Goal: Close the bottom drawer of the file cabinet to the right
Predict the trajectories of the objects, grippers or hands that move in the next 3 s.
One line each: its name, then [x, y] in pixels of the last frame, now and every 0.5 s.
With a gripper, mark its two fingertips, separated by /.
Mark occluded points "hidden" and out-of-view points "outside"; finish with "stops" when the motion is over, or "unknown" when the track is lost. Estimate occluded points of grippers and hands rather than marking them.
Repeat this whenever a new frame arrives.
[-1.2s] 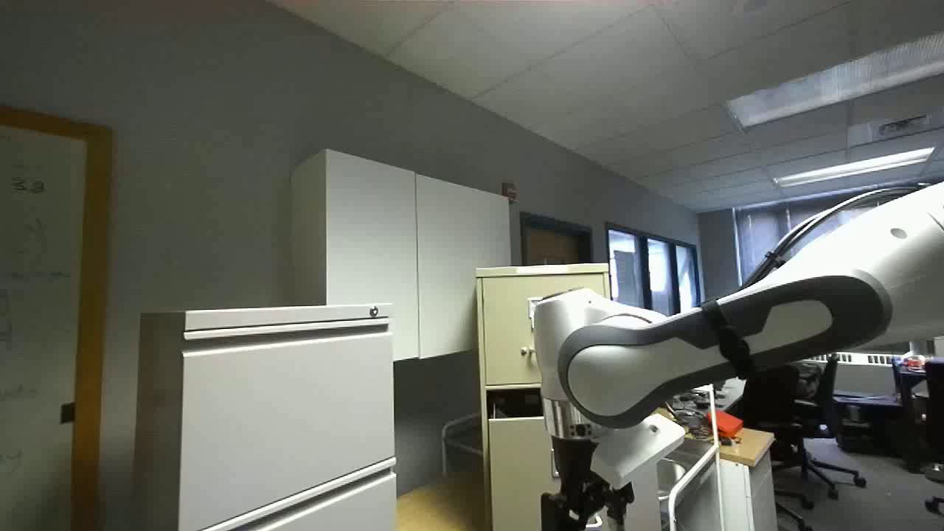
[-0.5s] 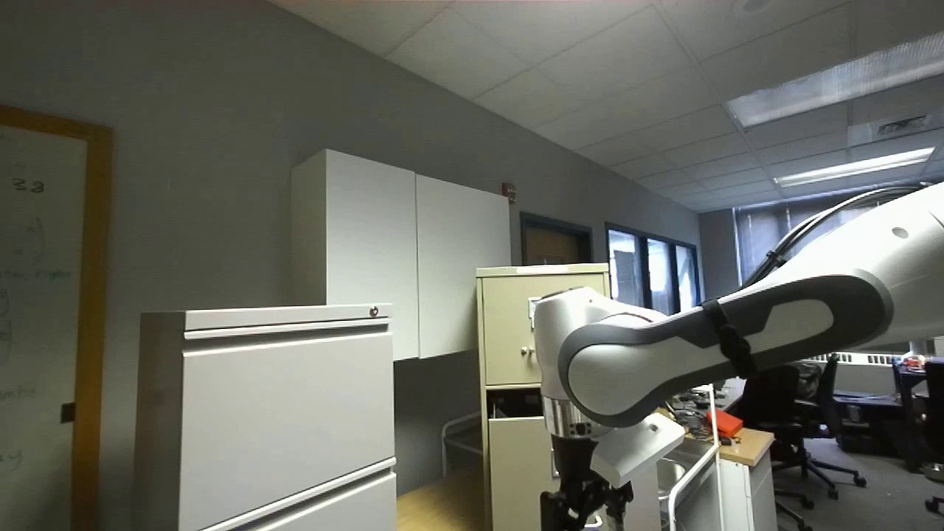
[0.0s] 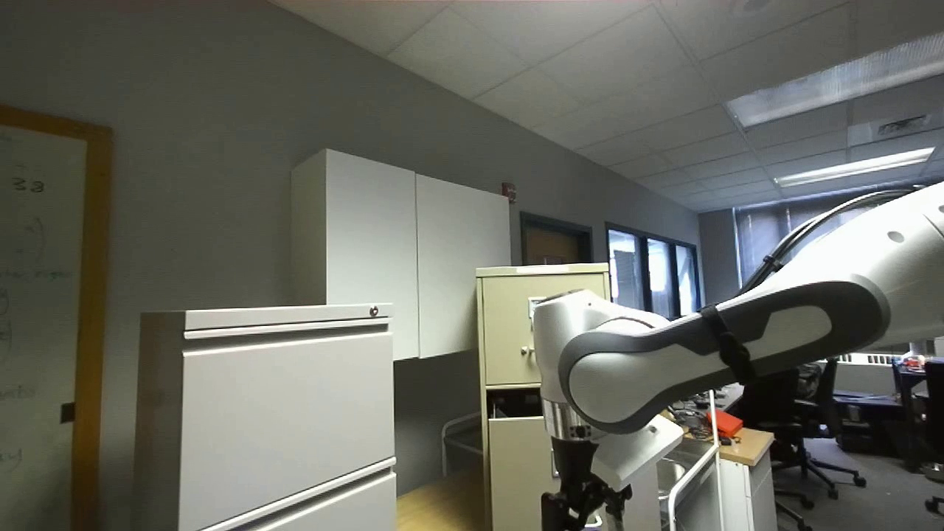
beige file cabinet drawer: [572, 490] [572, 490] [572, 490] [571, 487] [565, 473] [557, 455] [553, 446]
gripper: outside [601, 503]/[567, 528] [573, 469]/[562, 475] [549, 445]/[549, 445] [543, 436]/[543, 436] [541, 416]/[541, 416] [542, 401]/[542, 401]

